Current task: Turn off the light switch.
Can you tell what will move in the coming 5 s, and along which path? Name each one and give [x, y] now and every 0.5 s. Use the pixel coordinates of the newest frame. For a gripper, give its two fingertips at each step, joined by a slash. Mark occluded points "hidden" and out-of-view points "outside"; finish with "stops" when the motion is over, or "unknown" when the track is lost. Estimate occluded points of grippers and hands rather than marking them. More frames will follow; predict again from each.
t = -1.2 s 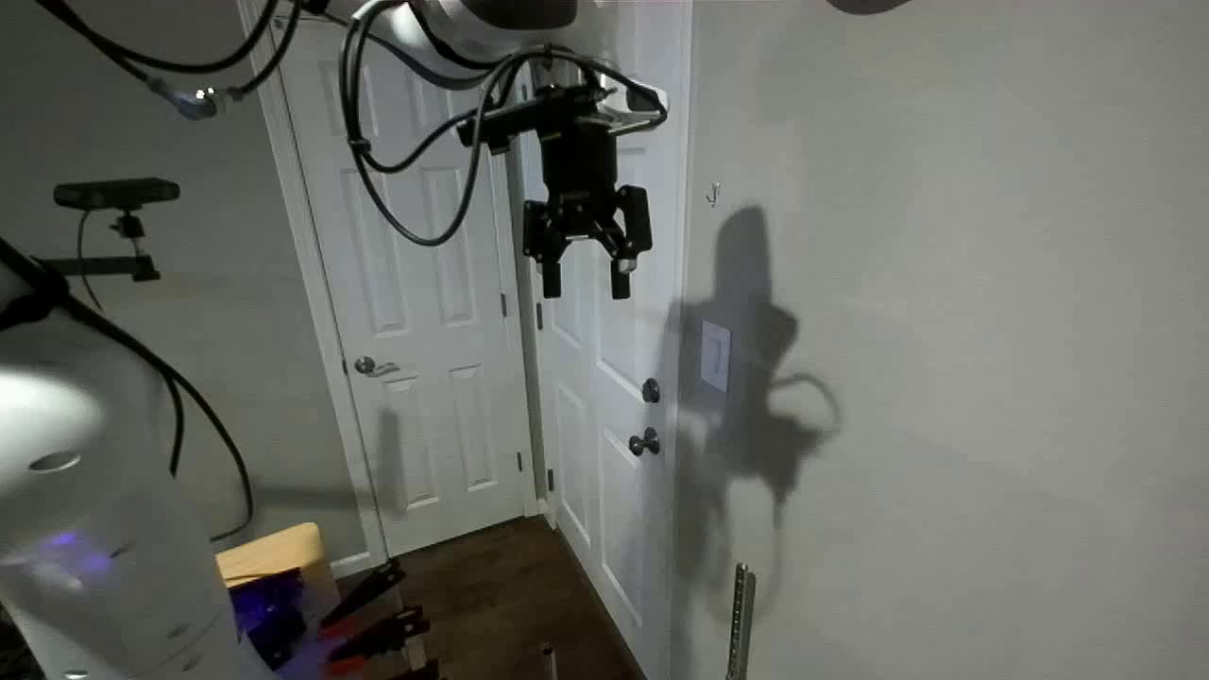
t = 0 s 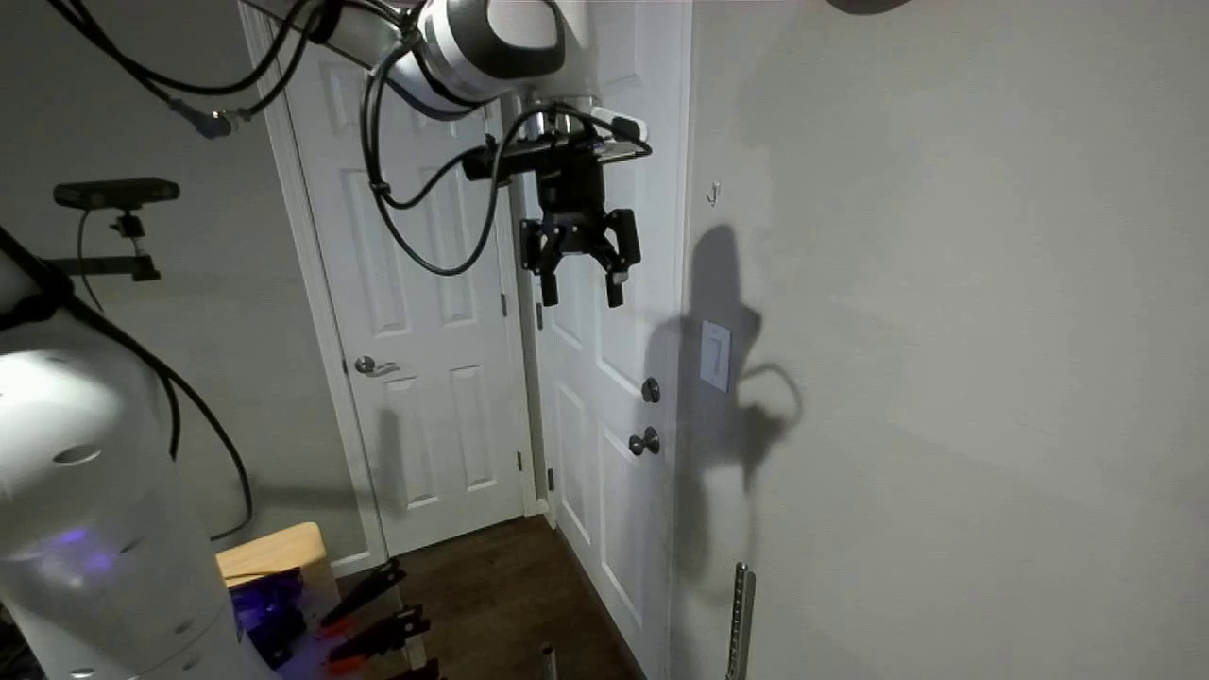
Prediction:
black two-finger gripper: [550, 304]/[616, 306] [551, 325]/[606, 324] [552, 345]/[596, 342] [554, 365]/[587, 359] [569, 366]/[585, 362] [579, 366]/[585, 364] [595, 363]/[600, 361] [624, 363]/[628, 359] [642, 369]/[646, 365] [661, 374]/[664, 371] [680, 377]/[684, 373]

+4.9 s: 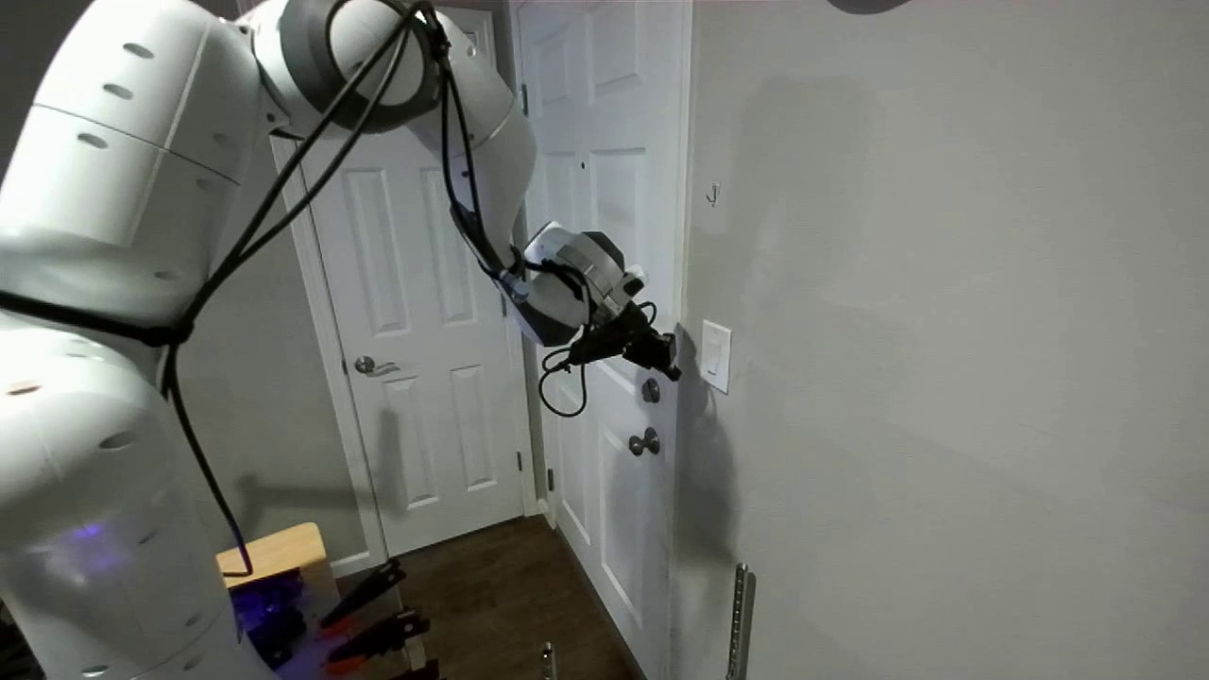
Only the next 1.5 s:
black two-finger gripper: [674, 378]/[678, 374] [694, 375]/[698, 372] [707, 370]/[711, 366] [710, 370]/[714, 366]

